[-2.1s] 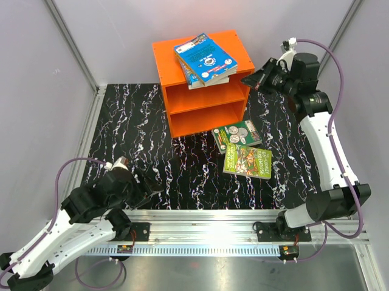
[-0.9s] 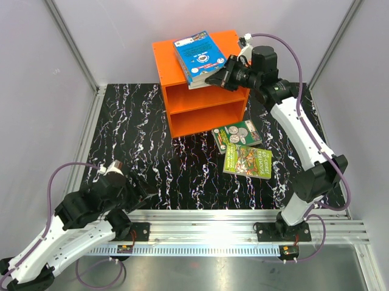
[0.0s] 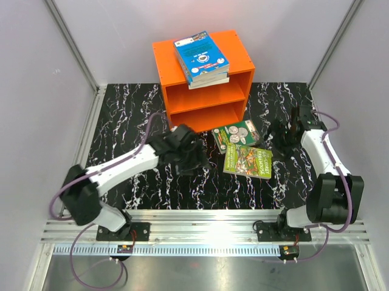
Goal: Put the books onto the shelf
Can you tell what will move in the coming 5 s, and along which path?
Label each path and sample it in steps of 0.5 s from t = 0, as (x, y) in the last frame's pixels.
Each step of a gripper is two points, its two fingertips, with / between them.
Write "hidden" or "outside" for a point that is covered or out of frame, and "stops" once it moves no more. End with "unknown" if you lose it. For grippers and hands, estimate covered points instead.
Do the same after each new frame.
lime green book: (247, 161) (247, 161) (253, 161) (260, 161) (257, 173) (248, 186) hidden (237, 176) (223, 146) (215, 142) (210, 150)
dark green book: (237, 136) (237, 136) (242, 135) (247, 134) stops
robot's left gripper: (193, 173)/(209, 168) (214, 160)/(230, 157) (225, 153)/(239, 150) (239, 161)/(247, 159) (240, 169)/(241, 168) (227, 182)/(229, 182) (234, 198)/(236, 199) (219, 192)/(237, 202) (159, 170)/(177, 167) (172, 166)/(186, 158) (179, 155)/(190, 146)
robot's right gripper: (257, 144)/(271, 158) (254, 158)/(269, 172) (251, 163)/(265, 177) (248, 167)/(261, 182) (248, 160)/(260, 177) (250, 158)/(259, 178) (239, 184)/(251, 202) (240, 179)/(243, 184) (226, 129)/(226, 134) (210, 125)/(210, 129) (210, 133)/(209, 137)

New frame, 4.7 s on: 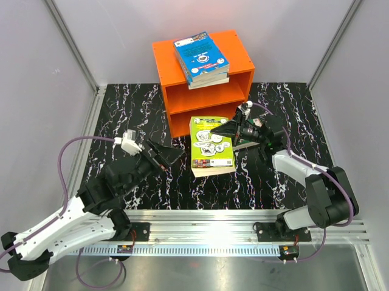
lime green book: (212, 146) (207, 153) (202, 155) (198, 154) (195, 149) (194, 147) (196, 146) (196, 147) (195, 151) (192, 146) (192, 135)
robot's left gripper: (171, 159)/(183, 150) (195, 157)/(207, 149) (203, 153)/(205, 151) (190, 155)/(193, 154) (190, 148)/(193, 146) (191, 145)/(194, 143) (193, 143)/(196, 141) (194, 145)/(197, 143) (181, 167)/(196, 159) (168, 172)/(182, 163) (154, 181)/(168, 171)
robot's right gripper: (211, 131)/(210, 135) (205, 137)/(204, 141) (205, 140)/(204, 147) (207, 156)/(213, 168) (214, 169)/(220, 181) (213, 163)/(217, 175) (213, 162)/(214, 168) (213, 164)/(214, 168) (211, 162)/(212, 165) (209, 144)/(211, 147) (213, 134)/(214, 138)

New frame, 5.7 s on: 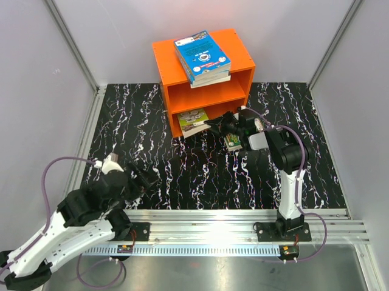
robot's left gripper: (145, 188)/(157, 177) (138, 194)/(149, 181) (136, 195)/(148, 182) (137, 194)/(149, 182) (143, 193)/(154, 182) (139, 195)/(149, 184) (138, 197)/(149, 185) (146, 193)/(157, 181) stops
robot's right gripper: (205, 123)/(206, 126) (197, 121)/(198, 125) (190, 123)/(195, 135) (202, 135)/(210, 148) (243, 139)/(253, 154) (246, 139)/(257, 154) (247, 129)/(257, 143) (252, 122)/(261, 137) (251, 118)/(258, 133) (251, 122)/(255, 132) (251, 130)/(254, 137)

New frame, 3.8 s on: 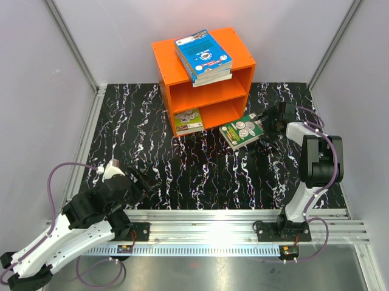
dark green book: (244, 132) (244, 132) (244, 132) (244, 135) (244, 144) (244, 152) (238, 164) (232, 180) (230, 182) stops
robot's left gripper: (146, 192)/(157, 181) (146, 193)/(157, 181) (145, 194)/(157, 182) (145, 195)/(157, 183) (145, 196)/(156, 185) (155, 196)/(166, 186) (176, 190)/(186, 180) (186, 186)/(196, 178) (202, 185)/(210, 178) (211, 191)/(218, 185) (215, 192)/(220, 185)
robot's right gripper: (252, 121)/(259, 136) (252, 115)/(256, 126) (251, 129)/(254, 137) (251, 131)/(253, 136) (248, 131)/(248, 131) (249, 141)/(249, 141) (244, 154)/(244, 154) (237, 170)/(237, 170) (235, 172)/(235, 172) stops

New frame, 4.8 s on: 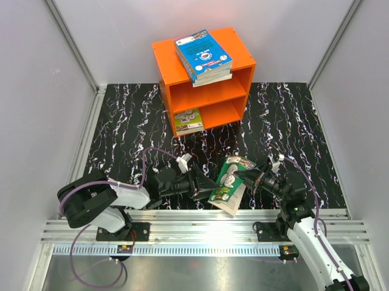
dark green book: (232, 185) (230, 180) (229, 176) (227, 171) (215, 181) (210, 186) (209, 183) (207, 177) (208, 136) (203, 119) (203, 120)
robot's left gripper: (214, 193)/(220, 186) (217, 190)/(221, 185) (218, 189)/(218, 187) (216, 175)/(219, 174) (196, 185)/(199, 186) (210, 192)/(213, 194) (207, 191)/(210, 193) (194, 179)/(217, 189) (150, 183)/(170, 183) (147, 187)/(167, 183) (150, 188)/(172, 182)
robot's right gripper: (234, 173)/(234, 173) (235, 172)/(235, 172) (235, 176)/(235, 176) (231, 173)/(240, 186) (230, 172)/(241, 185) (213, 164)/(225, 178) (211, 177)/(214, 181) (212, 172)/(216, 175) (218, 133)/(219, 136) (211, 115)/(211, 119) (210, 110)/(209, 119)

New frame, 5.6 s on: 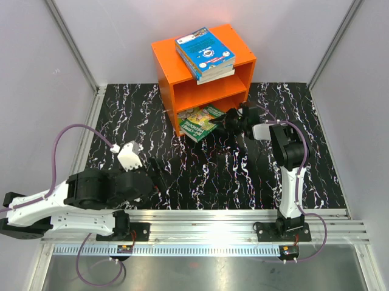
dark green book: (203, 123) (205, 122) (212, 128) (201, 156) (199, 168) (194, 161) (188, 159) (185, 143) (186, 136) (183, 134) (192, 138)
robot's left gripper: (153, 185)/(174, 178) (156, 185)/(178, 179) (153, 182)/(172, 176) (161, 169)/(180, 166) (180, 156)/(196, 154) (189, 153)/(193, 152) (182, 155)/(184, 154) (176, 137)/(179, 136) (175, 133)/(178, 131) (172, 132)/(174, 129) (180, 138)/(183, 136)
robot's right gripper: (210, 123)/(211, 126) (211, 120)/(213, 124) (218, 125)/(220, 128) (210, 152)/(211, 155) (209, 162)/(208, 164) (205, 158)/(204, 162) (203, 144)/(196, 158) (204, 146)/(197, 159) (201, 141)/(196, 155) (195, 151)/(195, 154) (206, 155)/(207, 157)

